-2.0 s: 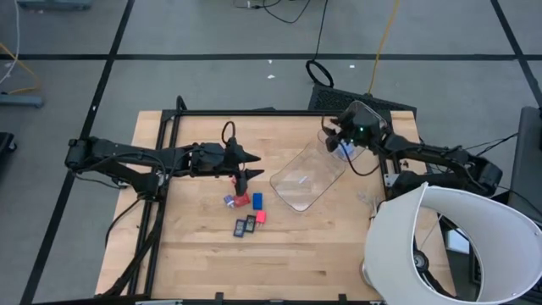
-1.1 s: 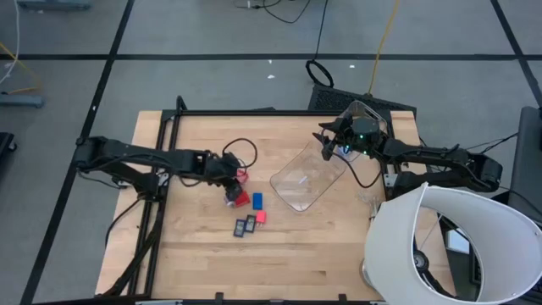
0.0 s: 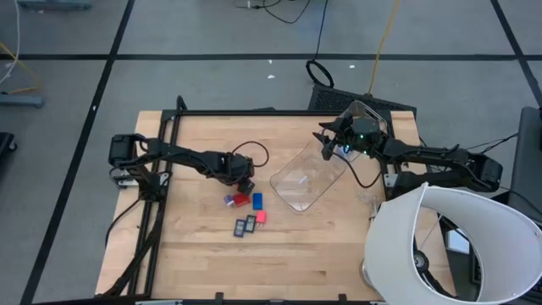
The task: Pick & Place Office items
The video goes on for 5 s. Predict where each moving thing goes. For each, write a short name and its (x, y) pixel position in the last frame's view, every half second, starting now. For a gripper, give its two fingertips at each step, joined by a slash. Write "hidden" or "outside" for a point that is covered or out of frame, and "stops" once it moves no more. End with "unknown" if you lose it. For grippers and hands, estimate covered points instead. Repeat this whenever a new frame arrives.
red block: hidden hidden hidden (239, 148) (249, 154) (263, 164) (270, 170) (273, 173) (276, 175) stops
robot's left gripper: (233, 176)/(244, 184) (236, 174)/(244, 184) (238, 173)/(244, 181) (233, 148)/(241, 156) (250, 150)/(256, 161) (267, 160)/(271, 173) (270, 163)/(273, 176) (277, 168)/(279, 181) (279, 169)/(280, 183) (278, 169)/(280, 185) (273, 163)/(276, 179)
robot's right gripper: (314, 132)/(319, 124) (314, 132)/(319, 124) (314, 132)/(319, 124) (313, 132)/(319, 124) (305, 143)/(308, 133) (288, 163)/(289, 151) (279, 175)/(277, 158) (279, 186)/(275, 167) (278, 183)/(276, 170) stops

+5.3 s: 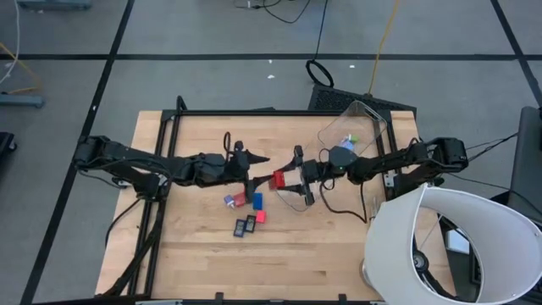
red block: (277, 180) (278, 169) (299, 157) (321, 145) (336, 137) (343, 134) (344, 135) (340, 137) (338, 139) stops
robot's left gripper: (270, 160)/(274, 176) (259, 155)/(265, 177) (243, 157)/(247, 178) (227, 158)/(232, 177) stops
robot's right gripper: (278, 185)/(275, 172) (278, 175)/(277, 163) (294, 156)/(296, 144) (317, 144)/(323, 134) (333, 138)/(341, 130) (337, 136)/(345, 130) (338, 136)/(346, 130) (335, 140)/(343, 134) (332, 140)/(340, 134) stops

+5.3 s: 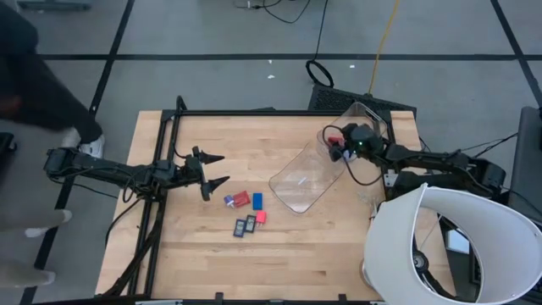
robot's left gripper: (225, 158)/(230, 177) (225, 158)/(230, 177) (225, 158)/(230, 177) (228, 176)/(229, 192) (221, 185)/(225, 203) (229, 188)/(233, 206) (228, 186)/(232, 203) (227, 191)/(230, 209) (228, 194)/(229, 208) (227, 199)/(227, 207) (231, 195)/(231, 202)
robot's right gripper: (329, 138)/(339, 130) (326, 138)/(335, 129) (318, 156)/(320, 143) stops

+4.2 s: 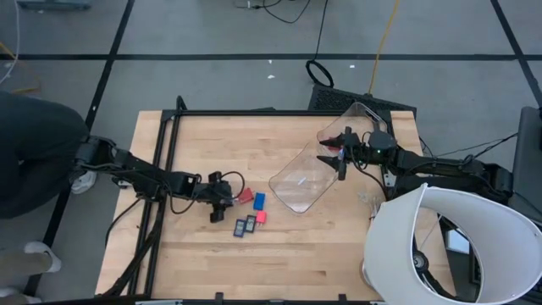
small purple and white item: (233, 199) (233, 199) (235, 186) (249, 183) (264, 180) (275, 178) (275, 179) (276, 179) (279, 175) (296, 156) (326, 132)
robot's left gripper: (226, 198)/(227, 208) (228, 199)/(228, 207) (239, 183)/(240, 191) (255, 165)/(257, 173) (276, 171)/(277, 180) (278, 175)/(279, 184) (279, 175)/(280, 185) (278, 175)/(280, 185) (277, 170)/(280, 190) (264, 167)/(266, 187) (263, 168)/(266, 187)
robot's right gripper: (318, 156)/(320, 143) (318, 156)/(320, 143) (312, 160)/(314, 146) (293, 169)/(294, 155) (279, 185)/(278, 167) (278, 184)/(277, 170) (278, 181)/(277, 173) (278, 181)/(277, 173) (278, 179)/(278, 172) (296, 156)/(299, 150) (331, 131)/(337, 127)

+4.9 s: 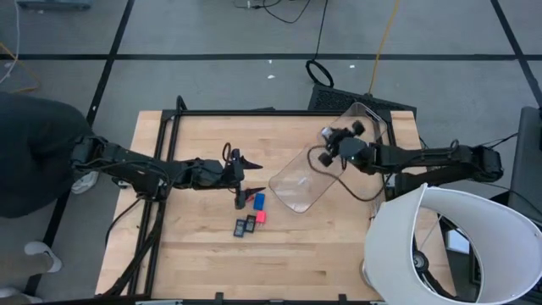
small purple and white item: (326, 132) hidden hidden hidden hidden hidden hidden hidden hidden (361, 128) (361, 128)
robot's left gripper: (263, 168)/(266, 187) (263, 168)/(266, 187) (263, 167)/(266, 187) (263, 167)/(266, 187) (263, 168)/(266, 187) (263, 167)/(266, 187) (263, 167)/(266, 187) (263, 167)/(266, 187) (263, 167)/(266, 187) (263, 167)/(266, 187) (258, 178)/(261, 196)
robot's right gripper: (325, 134)/(331, 129) (344, 127)/(350, 124) (354, 129)/(360, 126) (355, 128)/(364, 125) (352, 127)/(361, 124) (326, 131)/(333, 127) (311, 144)/(315, 137) (306, 164)/(307, 154) (306, 187)/(303, 177) stops

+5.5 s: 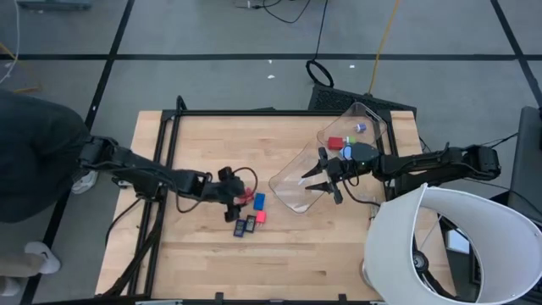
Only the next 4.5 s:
red block: (245, 196) (245, 196) (245, 195) (246, 188) (247, 177) (253, 175) (266, 185) (267, 194) (272, 200) (274, 202)
robot's left gripper: (244, 186)/(248, 204) (239, 191)/(244, 207) (239, 189)/(244, 205) (239, 191)/(243, 201) (235, 175)/(238, 186) (251, 167)/(255, 178) (266, 188)/(266, 197) (265, 193)/(265, 202) (273, 201)/(271, 209) (272, 202)/(271, 211)
robot's right gripper: (305, 186)/(303, 177) (305, 186)/(303, 177) (304, 182)/(302, 173) (304, 182)/(302, 173) (304, 182)/(302, 173) (294, 178)/(293, 168) (280, 178)/(282, 163) (276, 198)/(274, 182) (275, 204)/(273, 189) (274, 203)/(272, 194)

